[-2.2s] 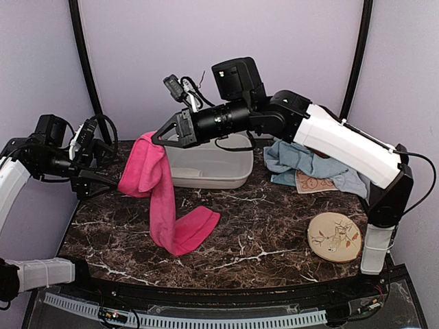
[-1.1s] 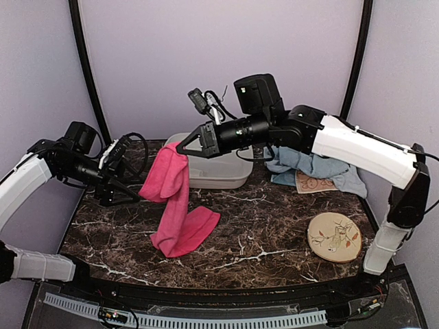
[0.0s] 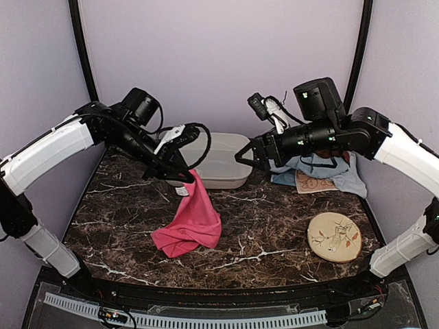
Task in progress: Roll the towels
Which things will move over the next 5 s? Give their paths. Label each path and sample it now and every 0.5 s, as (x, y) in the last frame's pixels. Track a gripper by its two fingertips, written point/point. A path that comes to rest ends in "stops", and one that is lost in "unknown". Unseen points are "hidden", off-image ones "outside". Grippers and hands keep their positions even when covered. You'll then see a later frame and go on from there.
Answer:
pink towel: (191, 223) (193, 224) (194, 227) (197, 238) (197, 238) (200, 237) (209, 237) (218, 238) (223, 238) (224, 237) (225, 232)
robot's left gripper: (193, 178)/(192, 179) (198, 182)/(197, 182) (197, 177)/(191, 187) (173, 208)/(167, 230) (166, 218)/(163, 238) (172, 212)/(167, 232) (189, 213)/(186, 232) (202, 222)/(196, 240) (205, 231)/(203, 241) (207, 235)/(206, 240) (206, 232)/(206, 232)
robot's right gripper: (235, 159)/(250, 150) (210, 204)/(217, 188) (193, 201)/(200, 184) (233, 198)/(237, 191) (226, 241)/(232, 232) (230, 239)/(230, 239) (242, 219)/(242, 219) (251, 215)/(251, 215) (255, 210)/(255, 210) stops

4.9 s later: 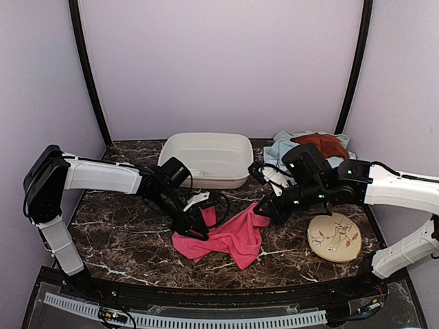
pink towel: (224, 237) (227, 216) (186, 182) (193, 225) (205, 229) (211, 232) (214, 234) (208, 218) (204, 193) (195, 205) (185, 221)
robot's left gripper: (208, 234)/(207, 238) (205, 214)/(205, 214) (142, 140)/(142, 141) (158, 184)/(158, 185) (137, 223)/(140, 239) (152, 220)/(156, 231) (155, 228)/(155, 228) (139, 190)/(139, 190) (102, 152)/(102, 152) (78, 153)/(79, 153) (106, 182)/(106, 183)
robot's right gripper: (255, 210)/(255, 210) (253, 197)/(253, 197) (232, 143)/(232, 143) (235, 167)/(235, 167) (261, 169)/(261, 169) (258, 177)/(258, 177) (258, 184)/(258, 184) (269, 176)/(269, 176) (290, 163)/(290, 163) (298, 169)/(298, 169) (261, 198)/(261, 198)

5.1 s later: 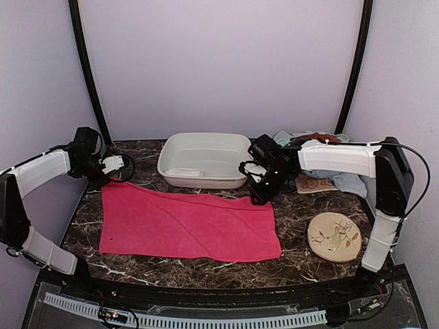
robot's right gripper: (253, 202)/(261, 197) (263, 209)/(276, 202) (249, 198)/(259, 191) (252, 197)/(252, 197) (248, 195)/(258, 189) (246, 202)/(247, 201) (244, 196)/(255, 190) (238, 195)/(261, 195) (255, 187)/(279, 197) (227, 197)/(248, 202) (241, 203)/(255, 207)

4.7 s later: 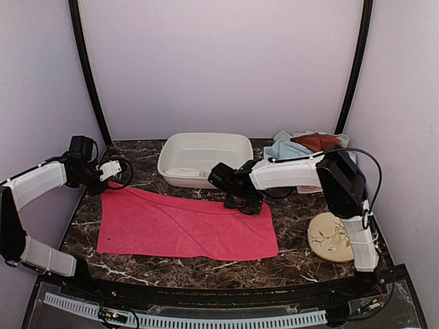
pink towel: (180, 225) (181, 225) (182, 225) (187, 221) (191, 216) (193, 222) (193, 231) (193, 234) (194, 236) stops
robot's left gripper: (105, 182)/(106, 182) (105, 182)/(106, 183) (106, 183)/(106, 183) (106, 182)/(106, 182) (107, 171)/(108, 171) (109, 187)/(109, 188) (107, 218)/(107, 218) (106, 221)/(106, 222) (102, 225)/(105, 240) (104, 207)/(107, 223) (117, 211)/(121, 220)
robot's right gripper: (235, 203)/(255, 208) (246, 202)/(257, 206) (254, 198)/(255, 198) (258, 190)/(258, 190) (264, 177)/(264, 177) (268, 197)/(268, 197) (272, 219)/(272, 219) (275, 225)/(275, 225) (277, 238)/(282, 239) (281, 230)/(294, 233) (267, 210)/(276, 211)

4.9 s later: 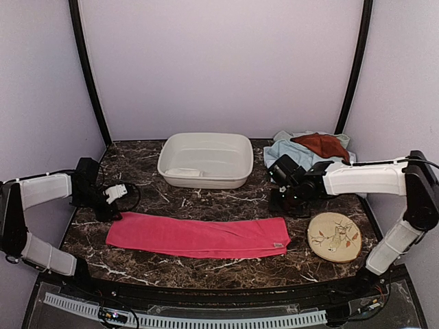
pink towel: (196, 237) (194, 235) (192, 234) (190, 235) (186, 236) (185, 237) (185, 237) (185, 237) (185, 237) (198, 234) (230, 226)
robot's left gripper: (117, 208)/(121, 218) (113, 216)/(117, 225) (103, 218)/(108, 230) (107, 204)/(112, 217) (104, 231)/(107, 245) (99, 209)/(101, 226) (98, 202)/(102, 218) (93, 201)/(100, 217) (94, 203)/(101, 220) (98, 210)/(105, 228) (108, 201)/(113, 221)
robot's right gripper: (270, 209)/(279, 211) (272, 217)/(277, 219) (280, 212)/(287, 215) (262, 235)/(270, 235) (274, 246)/(281, 247) (279, 223)/(293, 224) (260, 222)/(275, 222) (255, 228)/(267, 228) (261, 235)/(266, 235) (284, 220)/(285, 220) (314, 203)/(314, 203)

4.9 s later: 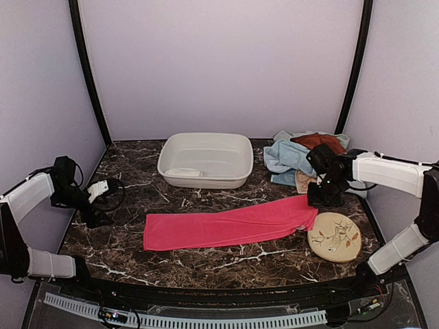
pink towel: (232, 226) (221, 226) (202, 228) (198, 228) (193, 229) (190, 229) (188, 229) (188, 230) (188, 231) (185, 232) (185, 234)
robot's left gripper: (108, 202)/(113, 222) (106, 202)/(112, 221) (105, 202)/(111, 220) (105, 202)/(111, 221) (105, 203)/(111, 221) (105, 203)/(111, 221) (107, 203)/(113, 222) (136, 205)/(137, 224) (152, 227)/(152, 244) (144, 214)/(145, 235) (150, 207)/(151, 227)
robot's right gripper: (316, 205)/(316, 205) (257, 199)/(257, 199) (192, 211)/(192, 211) (176, 214)/(176, 214) (162, 219)/(162, 219) (153, 218)/(153, 218) (147, 214)/(154, 217) (189, 208)/(197, 212) (220, 219)/(220, 219) (219, 228)/(219, 228) (219, 226)/(220, 226)

